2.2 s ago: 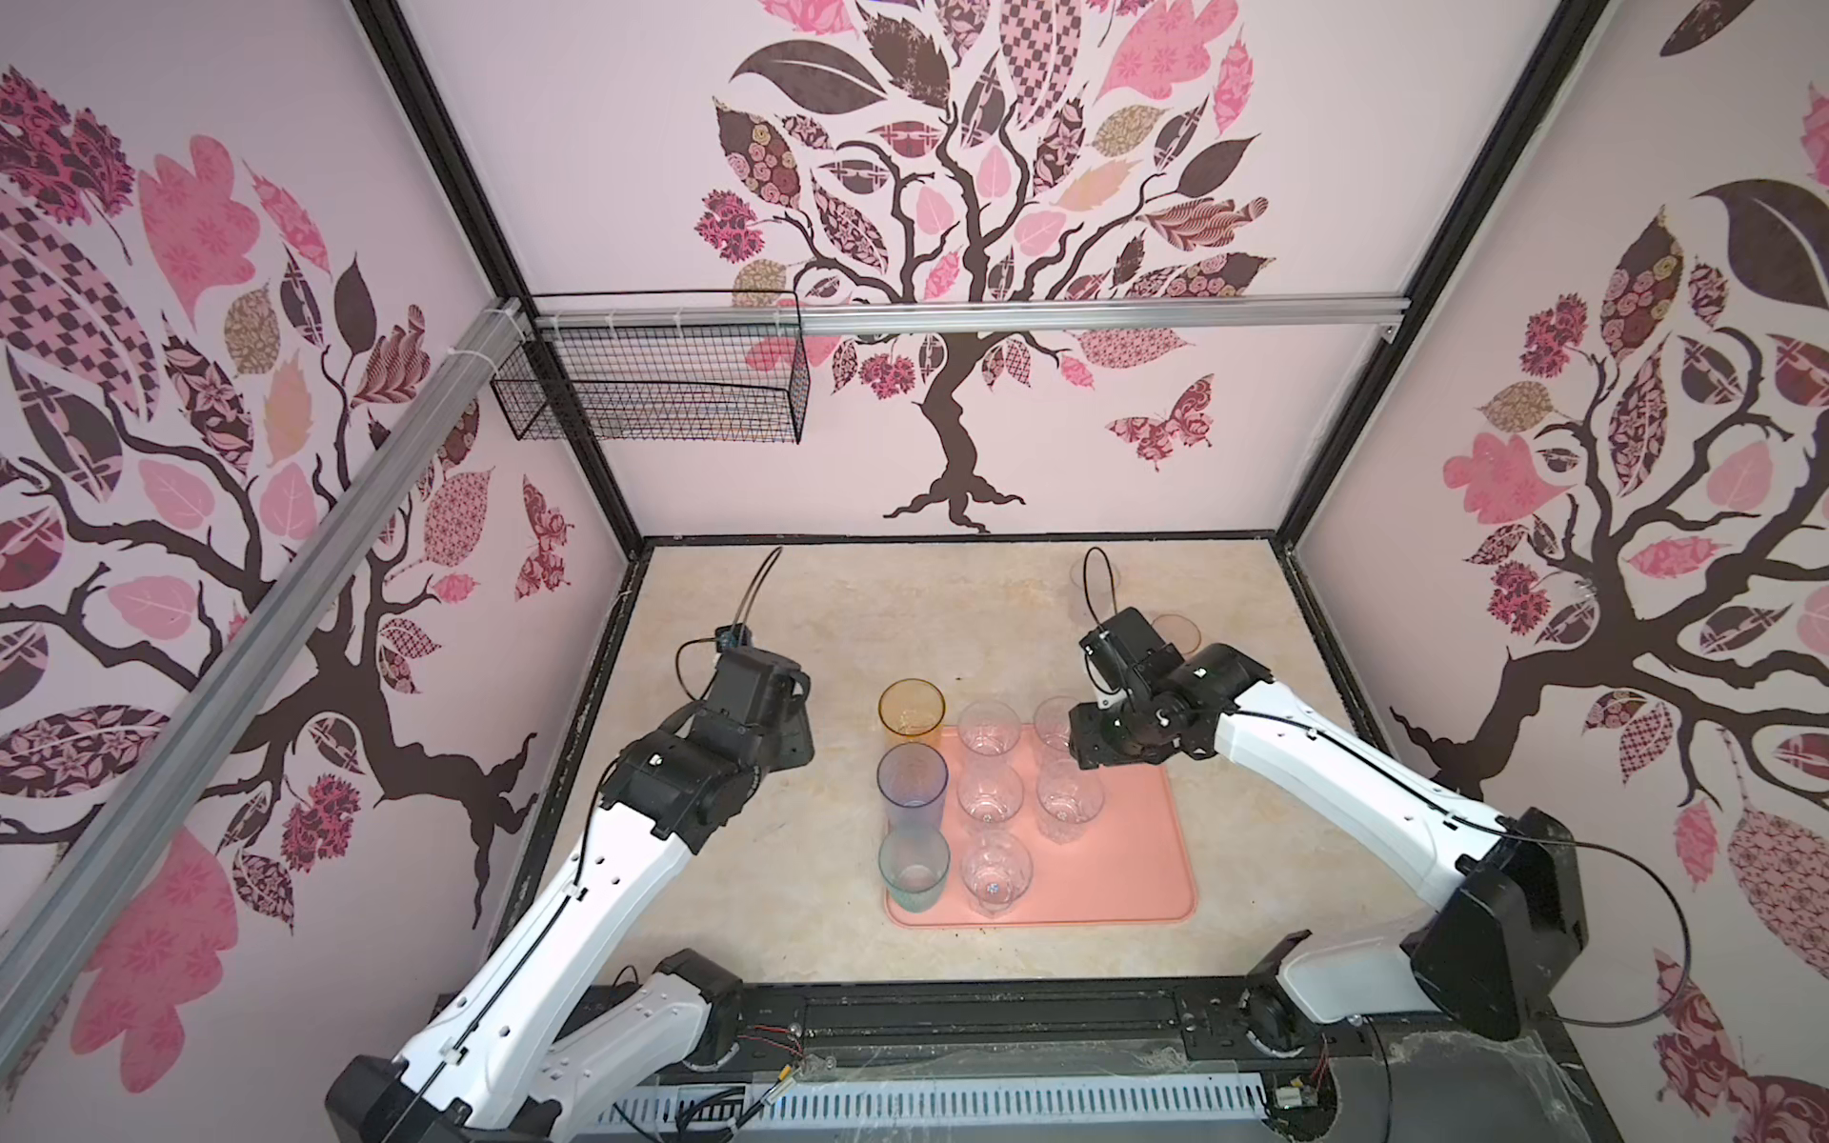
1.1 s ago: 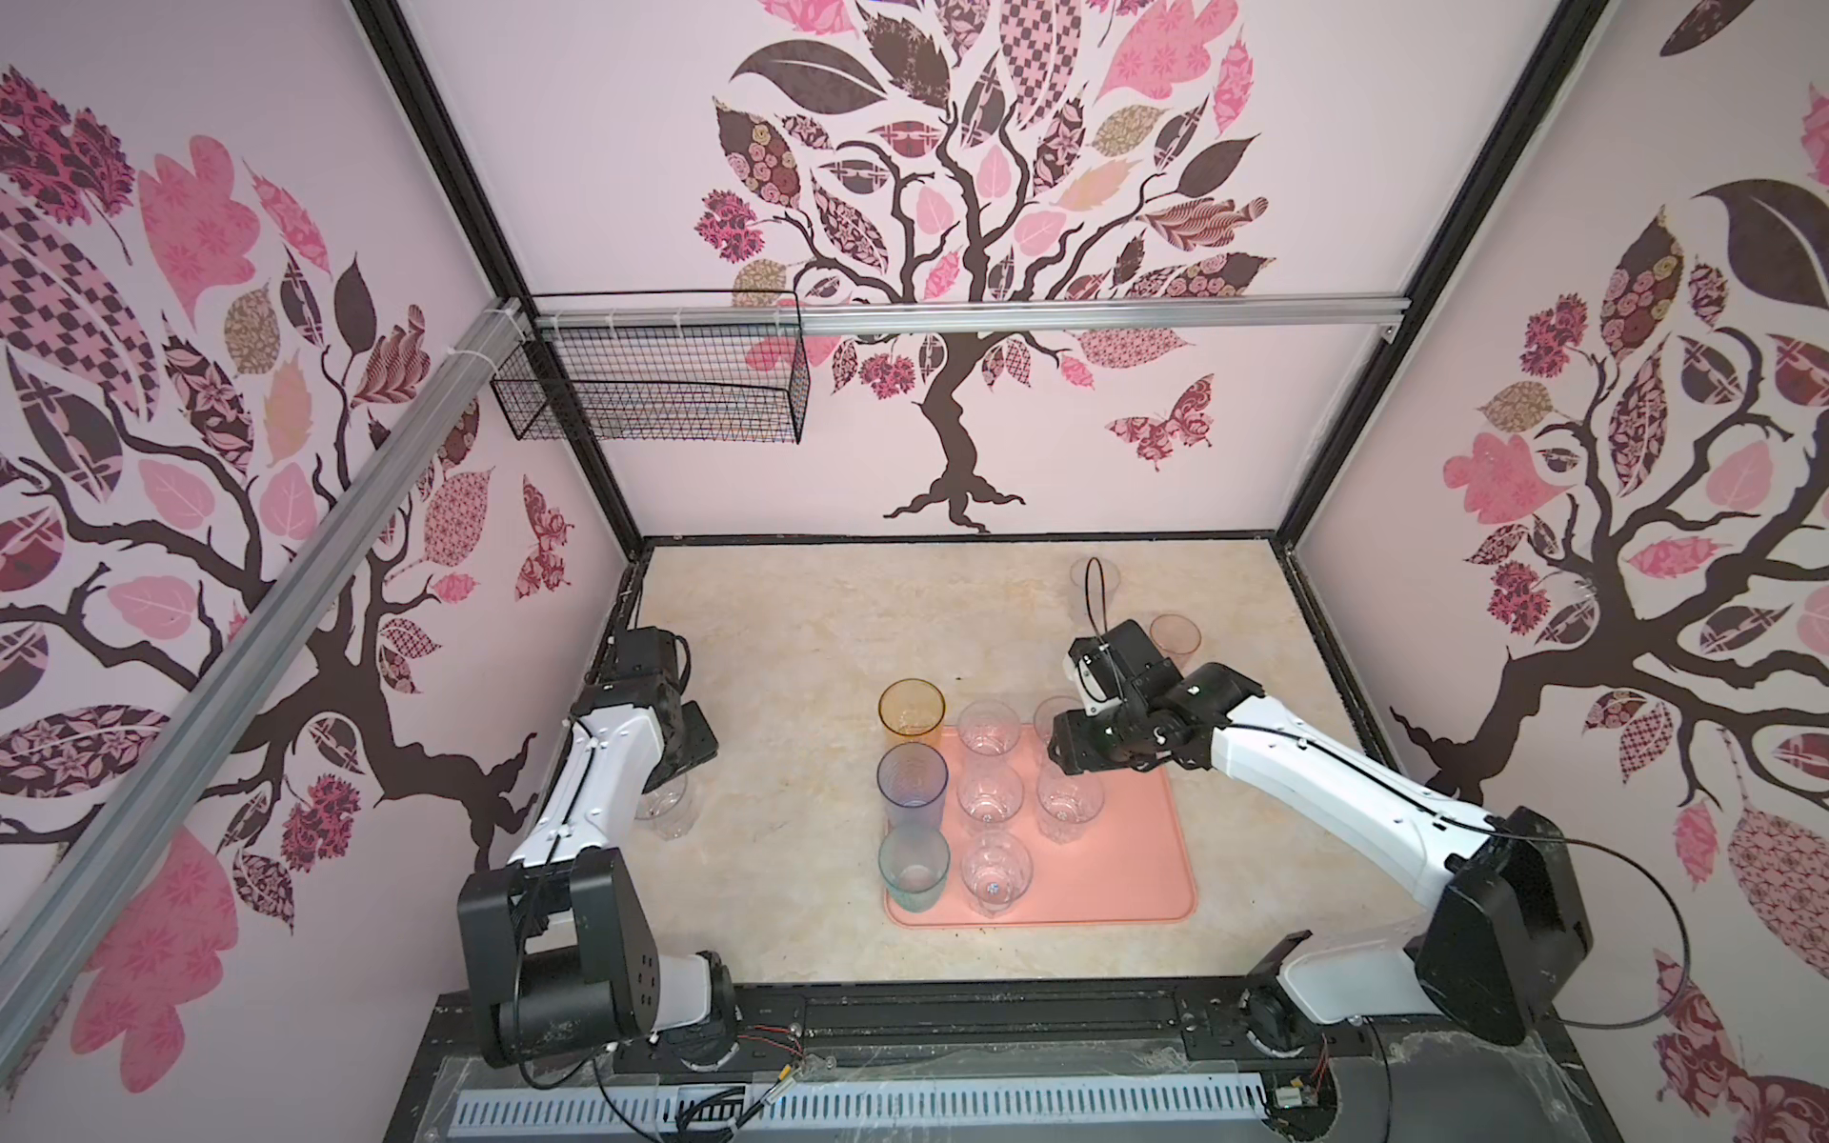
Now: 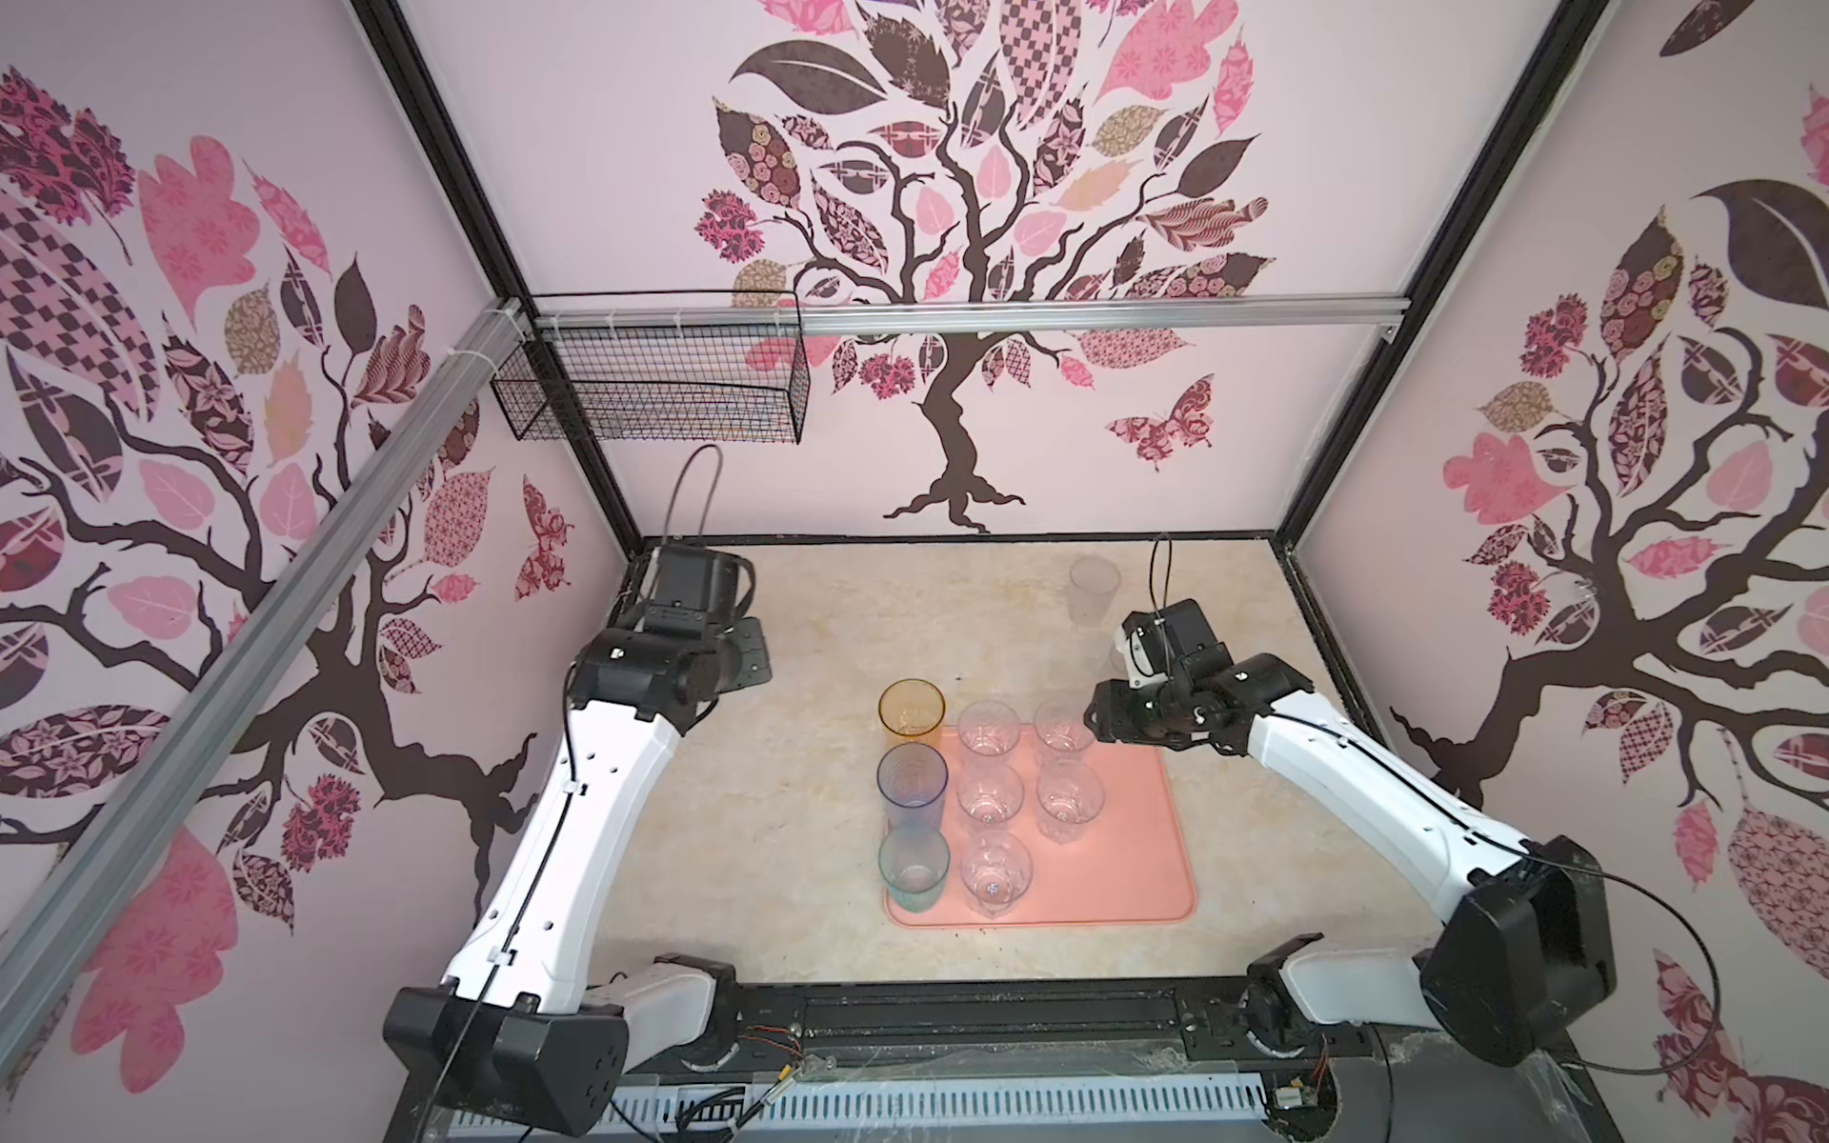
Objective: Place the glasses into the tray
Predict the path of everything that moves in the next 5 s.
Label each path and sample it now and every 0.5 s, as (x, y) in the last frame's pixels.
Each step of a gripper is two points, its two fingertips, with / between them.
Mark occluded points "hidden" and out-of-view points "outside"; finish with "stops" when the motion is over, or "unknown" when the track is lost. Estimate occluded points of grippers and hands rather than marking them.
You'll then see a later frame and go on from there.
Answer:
robot's left gripper: (731, 654)/(733, 654) (1033, 736)/(1036, 737) (1110, 809)/(1112, 810) (1116, 869)/(1119, 871) (1109, 886)/(1111, 888) (1099, 892)/(1108, 899) (1091, 876)/(1107, 891) (1027, 722)/(1059, 743) (827, 643)/(869, 645) (774, 680)/(837, 671) (809, 672)/(864, 665)
robot's right gripper: (1085, 719)/(1120, 723) (1137, 704)/(1173, 715) (1148, 711)/(1184, 724) (1148, 720)/(1185, 733) (1146, 725)/(1181, 738) (1144, 729)/(1178, 742) (1142, 729)/(1175, 742) (1134, 732)/(1167, 745) (1131, 731)/(1164, 744) (1117, 653)/(1151, 666) (1123, 587)/(1154, 604)

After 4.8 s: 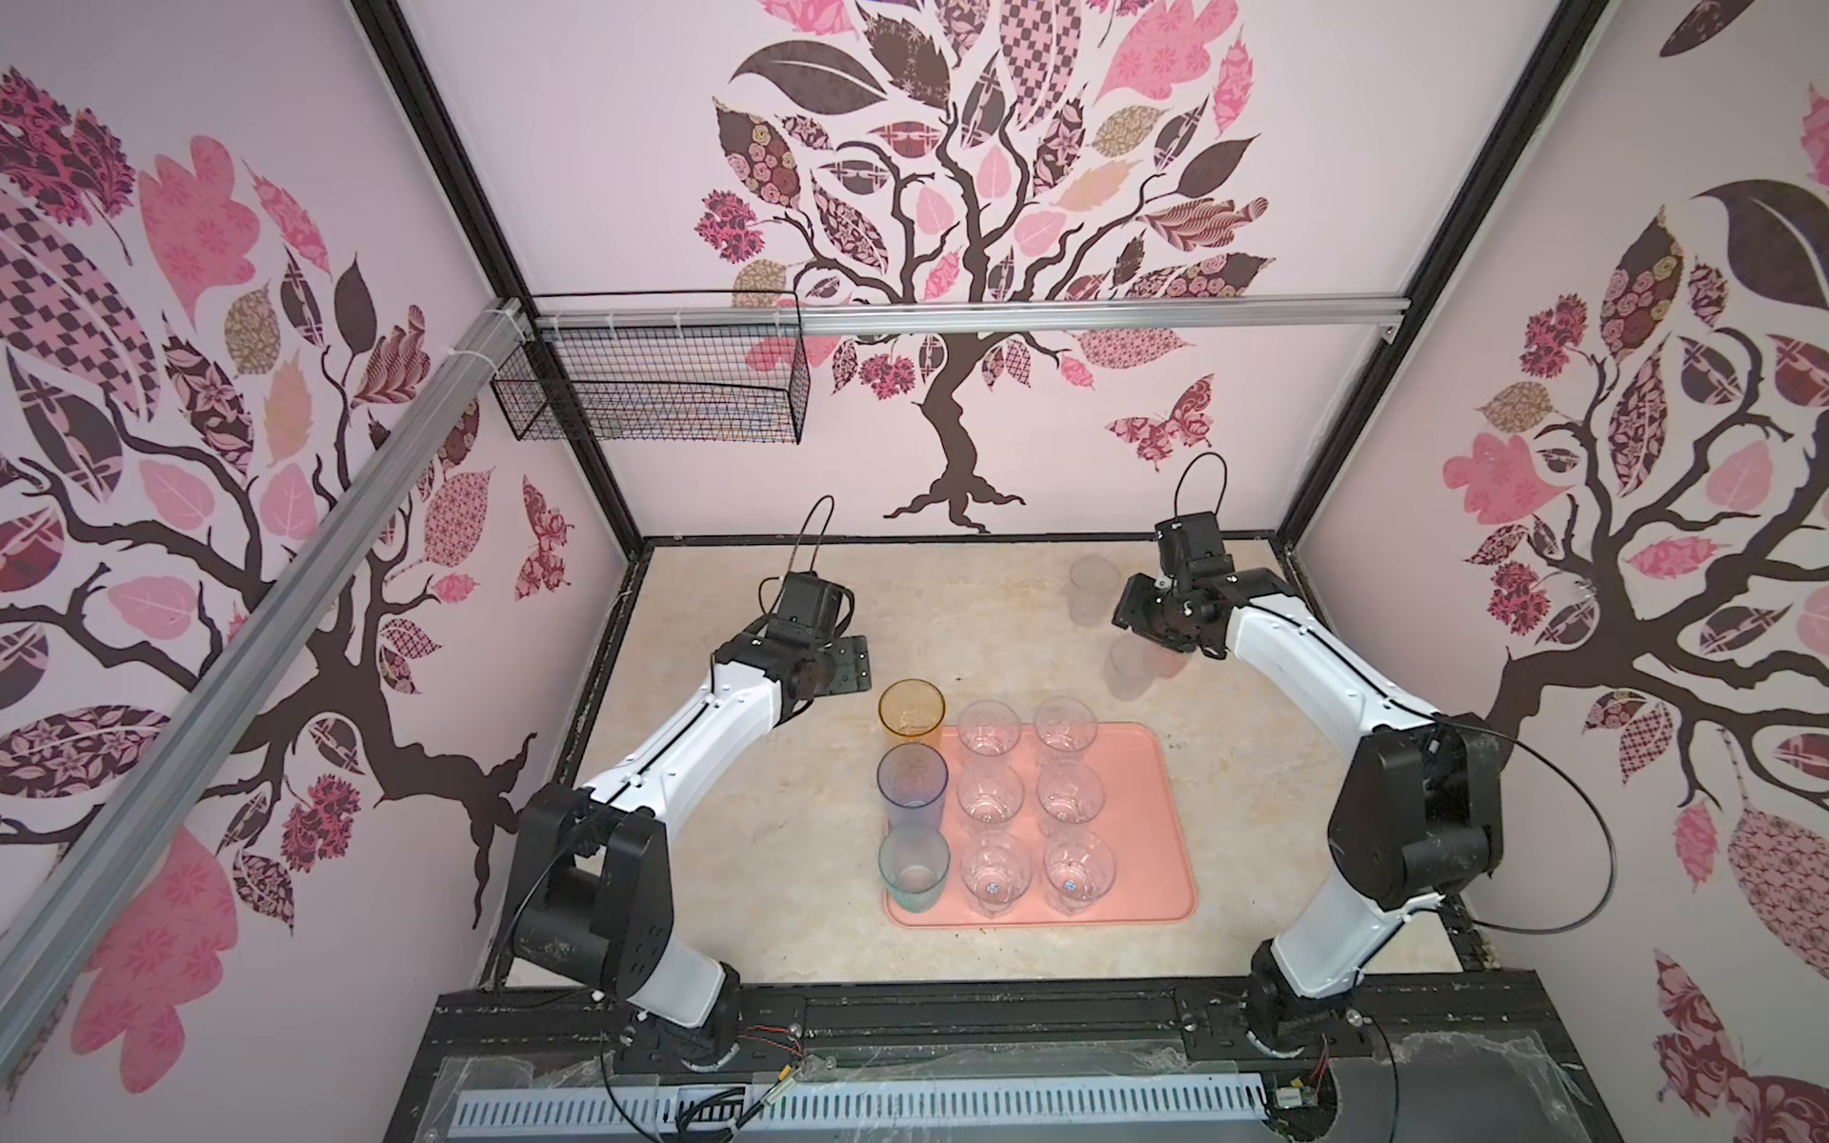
frosted glass: (1092, 589) (1092, 589) (1092, 589) (1089, 589) (1083, 582) (1094, 585) (1137, 649) (1136, 733) stops
robot's right gripper: (1118, 609)/(1150, 624) (1127, 567)/(1156, 583) (1112, 569)/(1134, 580) (1110, 583)/(1118, 587) (1111, 581)/(1113, 582) (1116, 576)/(1119, 577) (1168, 663)/(1171, 663) (1175, 725)/(1177, 726) (1163, 725)/(1166, 726) stops

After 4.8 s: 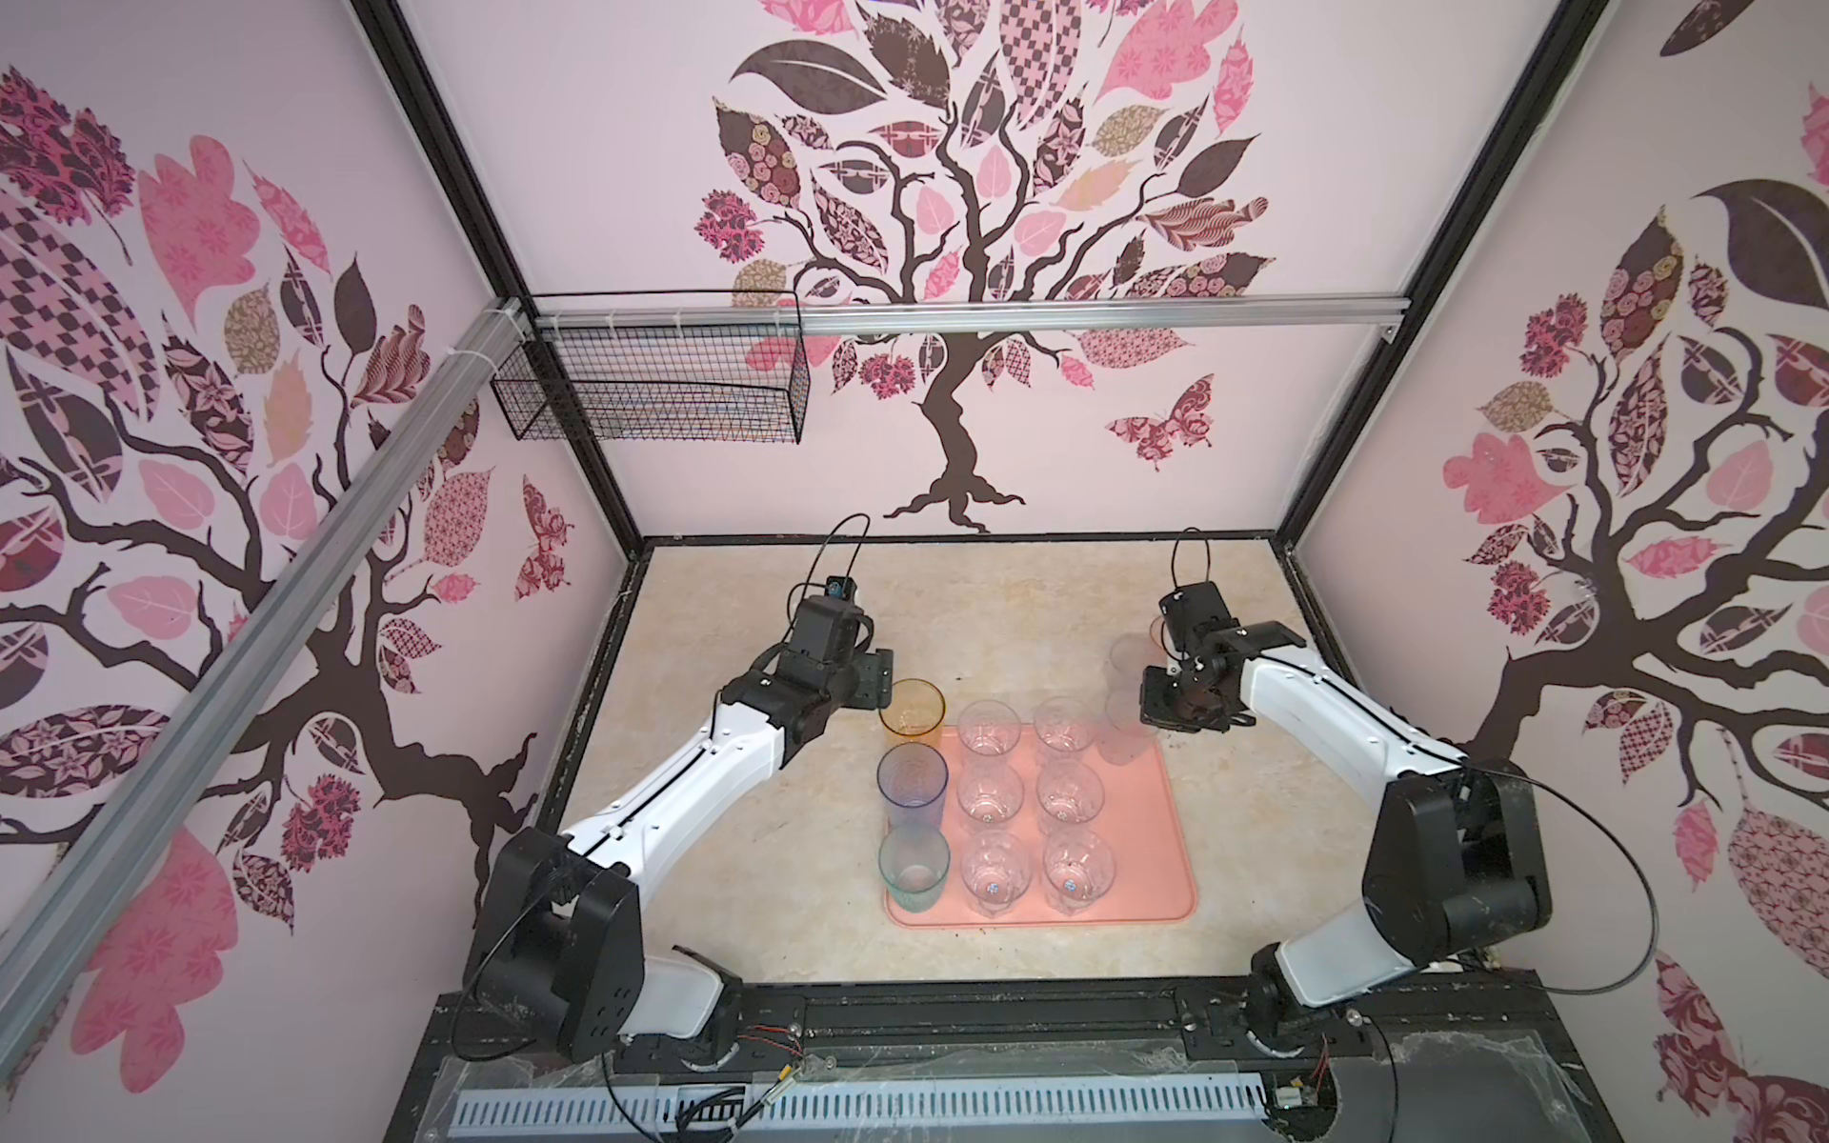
robot's left gripper: (830, 660)/(886, 664) (830, 660)/(886, 664) (835, 659)/(889, 663) (909, 635)/(963, 650) (937, 651)/(988, 675) (934, 649)/(986, 674) (930, 648)/(982, 674) (929, 649)/(981, 674) (928, 649)/(980, 674) (927, 650)/(979, 676) (939, 666)/(990, 694)
robot's right gripper: (1157, 719)/(1159, 719) (1151, 720)/(1161, 722) (1144, 658)/(1173, 663) (1168, 604)/(1199, 613) (1172, 619)/(1201, 629) (1188, 634)/(1214, 647) (1183, 651)/(1194, 657) (1189, 654)/(1193, 656) (1192, 659)/(1201, 663) (1204, 639)/(1228, 649) (1166, 662)/(1191, 673)

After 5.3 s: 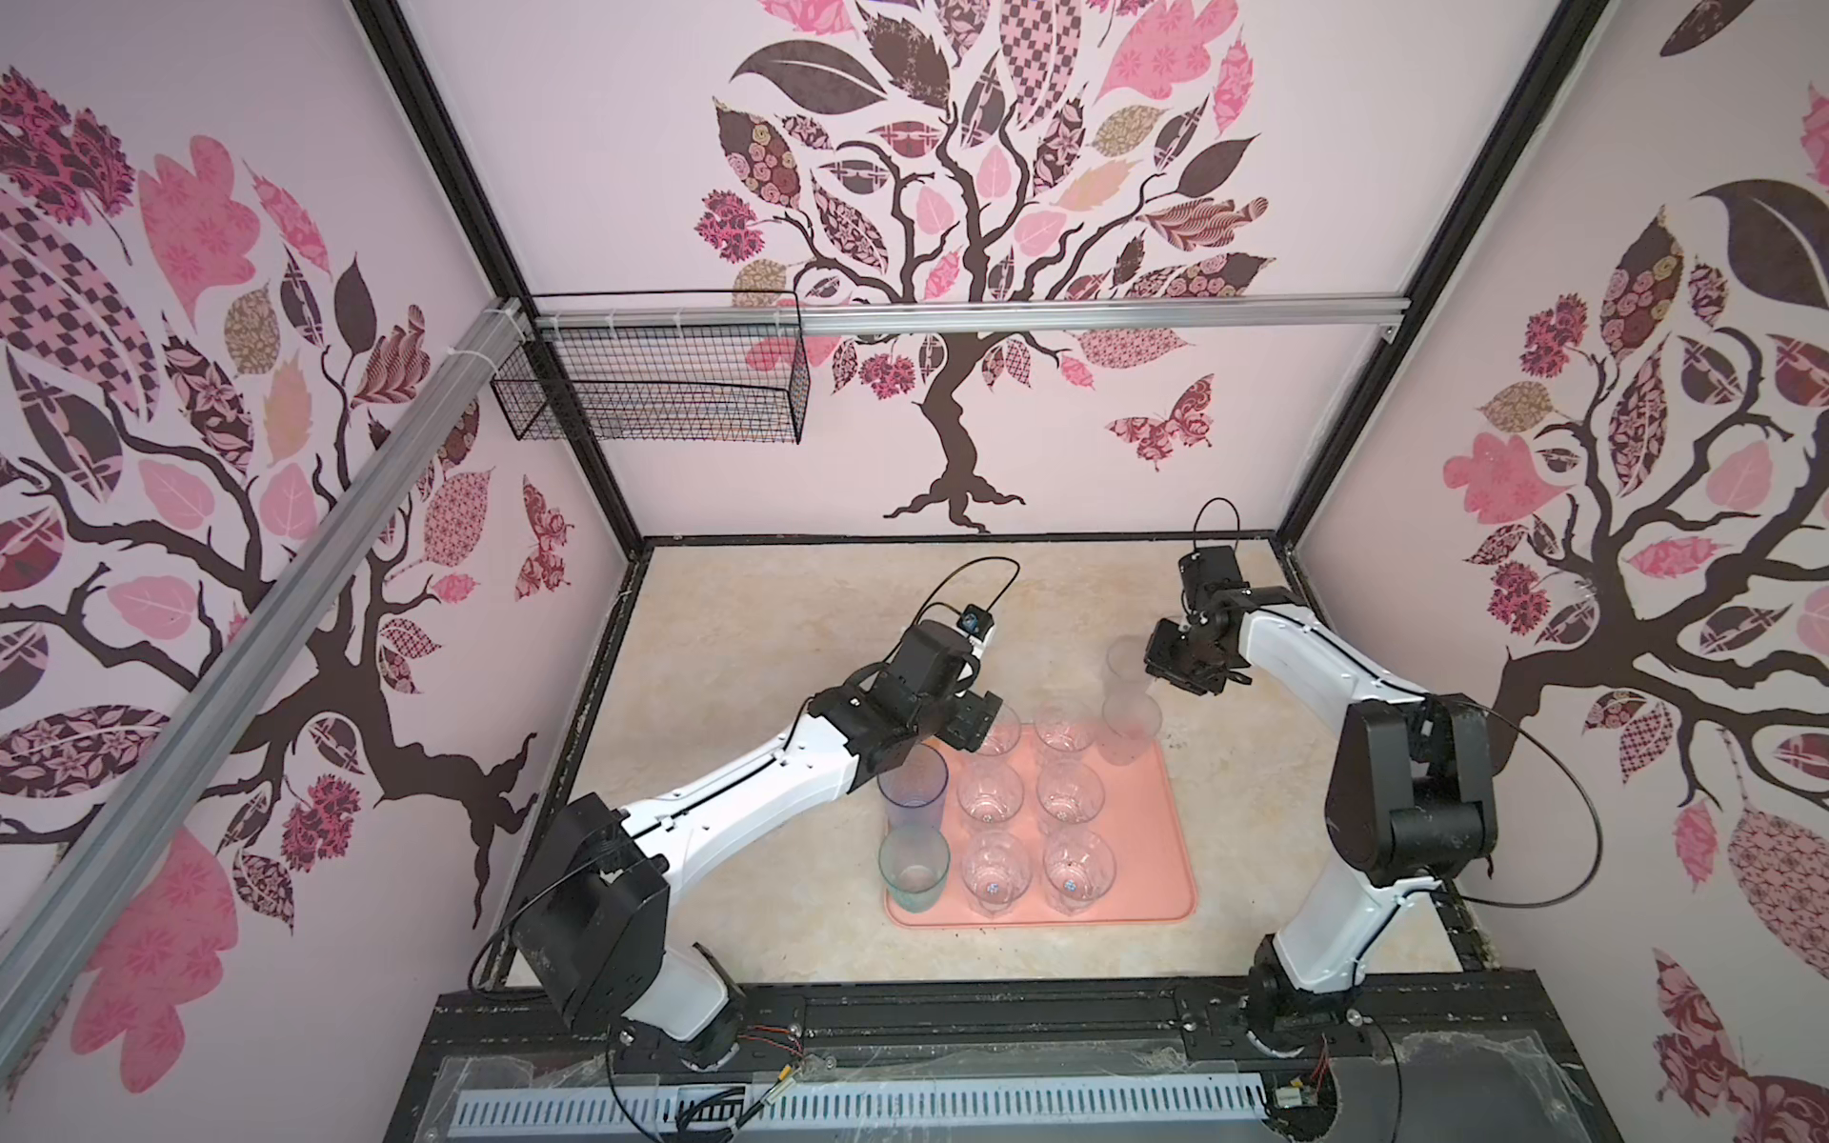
frosted glass: (1129, 666) (1132, 659) (1156, 648) (1177, 727) (1154, 800) (1140, 789) stops
robot's left gripper: (943, 672)/(993, 702) (943, 672)/(993, 702) (939, 674)/(989, 704) (981, 710)/(1032, 752) (999, 753)/(1051, 799) stops
robot's right gripper: (1150, 669)/(1172, 679) (1151, 665)/(1155, 667) (1181, 640)/(1186, 642) (1215, 750)/(1219, 752) (1184, 807)/(1189, 808) (1172, 796)/(1177, 797) stops

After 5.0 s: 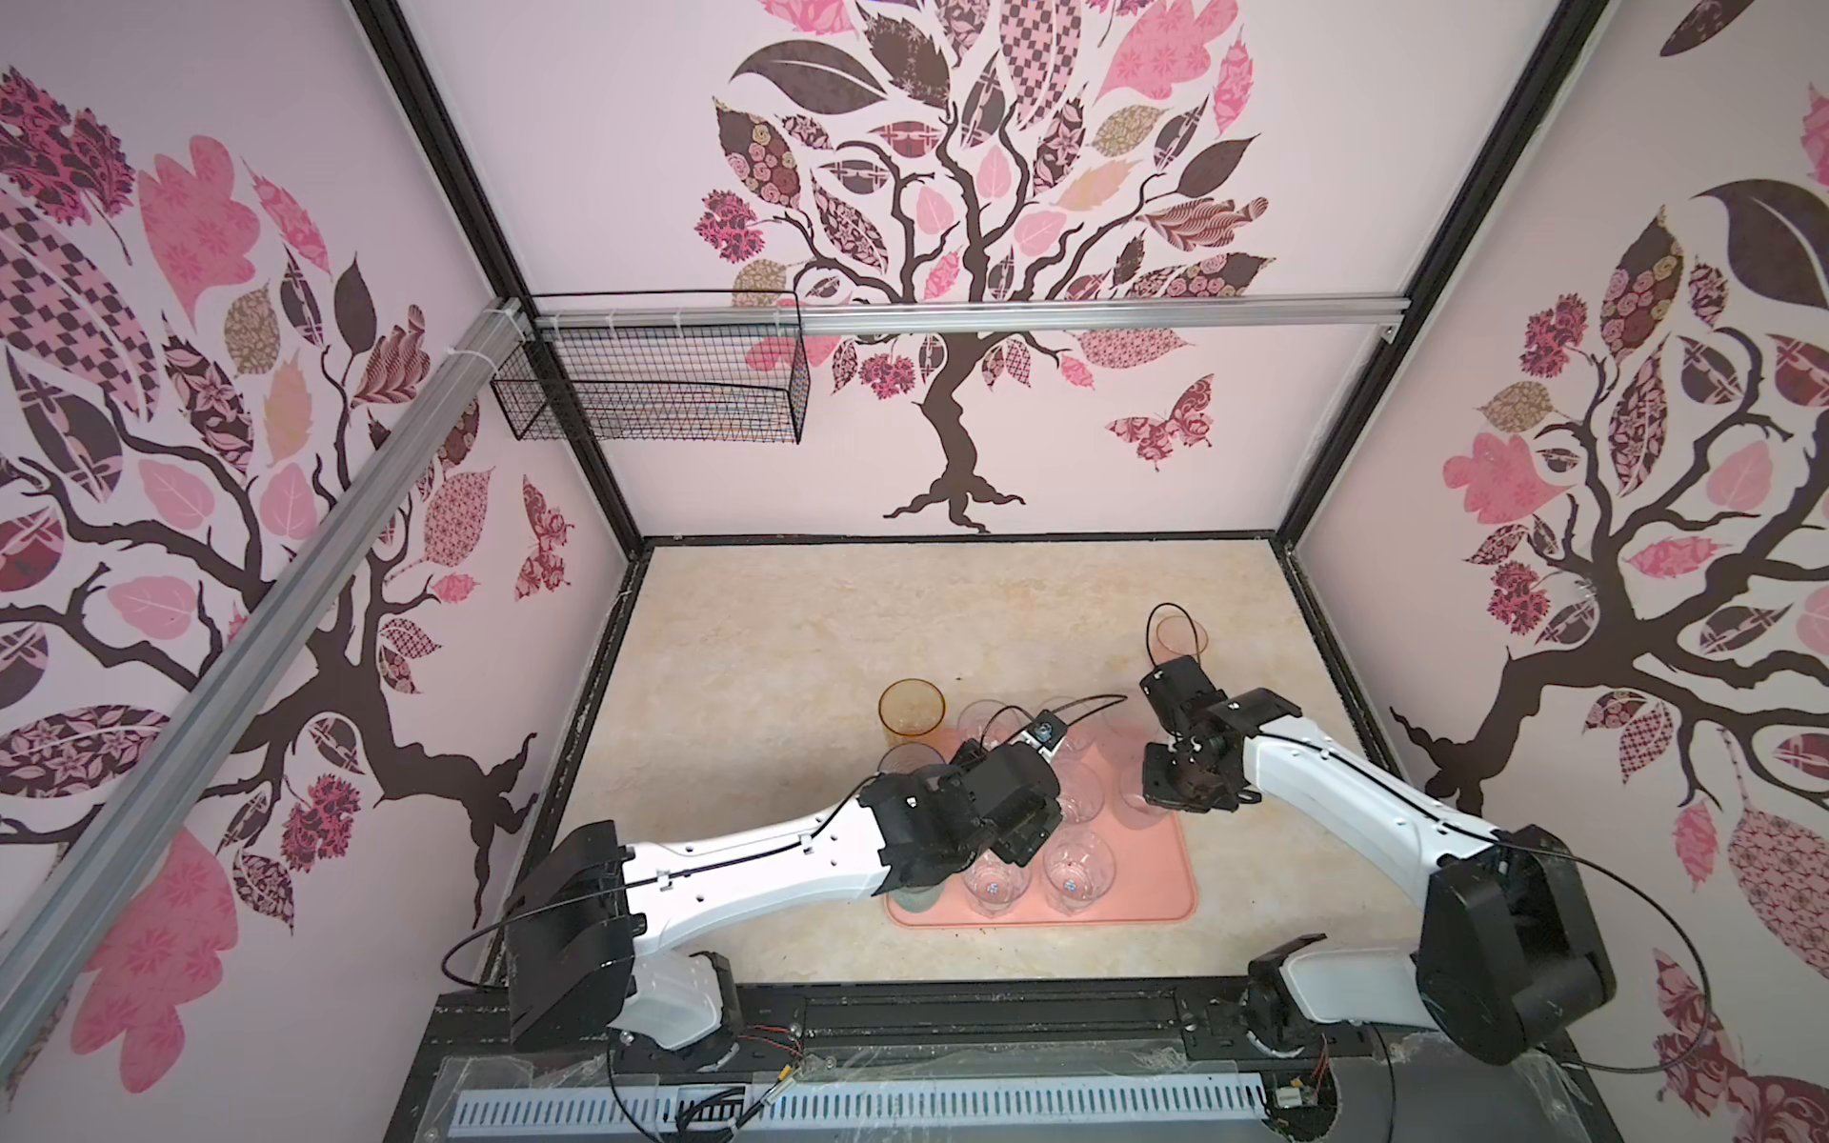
robot's left gripper: (994, 762)/(1045, 808) (994, 762)/(1045, 808) (992, 762)/(1044, 807) (983, 749)/(1034, 795) (844, 641)/(911, 662) (798, 675)/(861, 677) (804, 689)/(866, 692) (804, 689)/(866, 693) (804, 689)/(865, 693) (804, 688)/(865, 693) (843, 670)/(907, 682)
robot's right gripper: (1168, 797)/(1173, 798) (1163, 792)/(1170, 793) (1158, 789)/(1174, 791) (1157, 736)/(1187, 740) (1182, 651)/(1215, 660) (1197, 632)/(1225, 649) (1182, 655)/(1204, 672) (1182, 656)/(1192, 664) (1184, 658)/(1188, 662) (1202, 631)/(1205, 634) (1179, 650)/(1184, 652)

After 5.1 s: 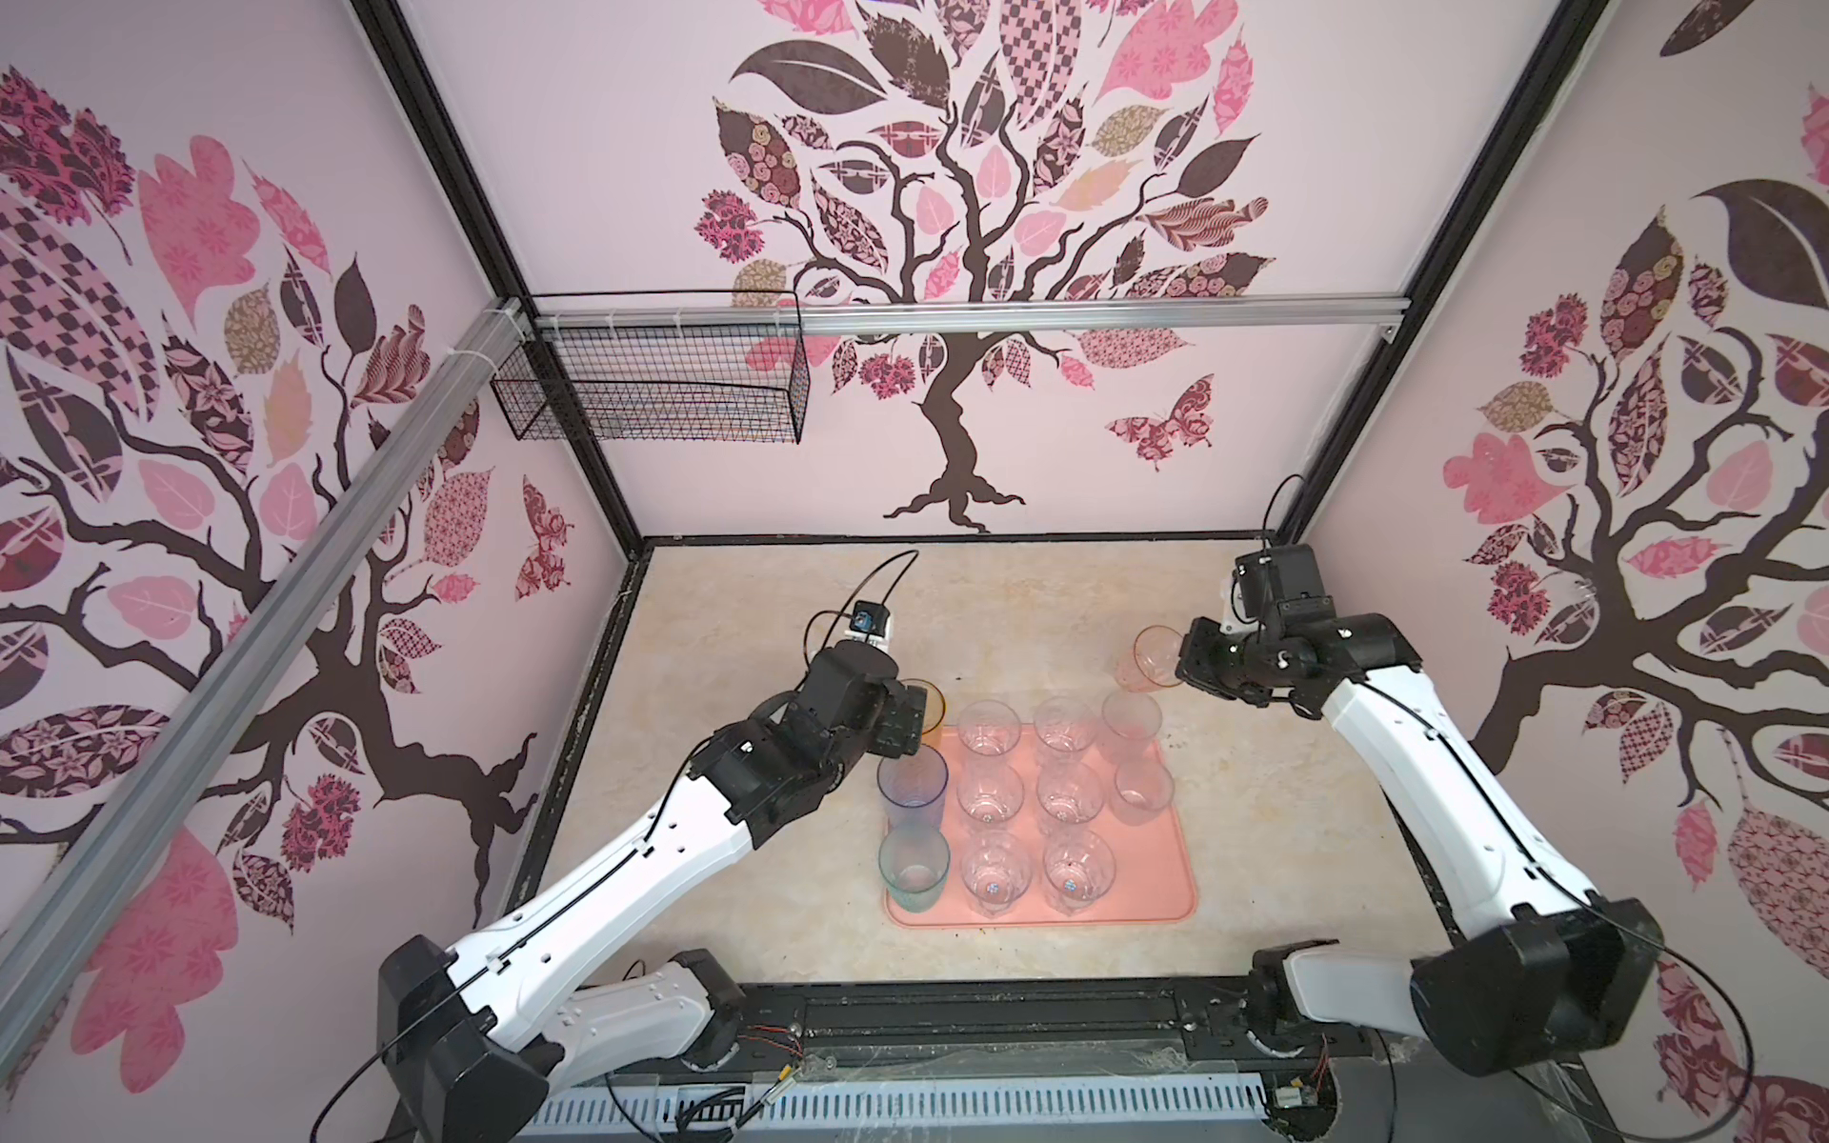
pink glass: (1154, 660) (1161, 739) (1164, 812) (1156, 849) (1149, 865) stops
robot's left gripper: (856, 679)/(920, 694) (908, 716)/(973, 742) (926, 729)/(990, 755) stops
robot's right gripper: (1179, 666)/(1184, 669) (1192, 760)/(1197, 762) (1186, 822)/(1191, 823) (1183, 855)/(1189, 856) (1173, 873)/(1182, 875) (1147, 801)/(1199, 815) (1141, 797)/(1180, 802) (1136, 808)/(1170, 811) (1134, 815)/(1178, 819) (1117, 799)/(1165, 808) (1114, 790)/(1157, 799)

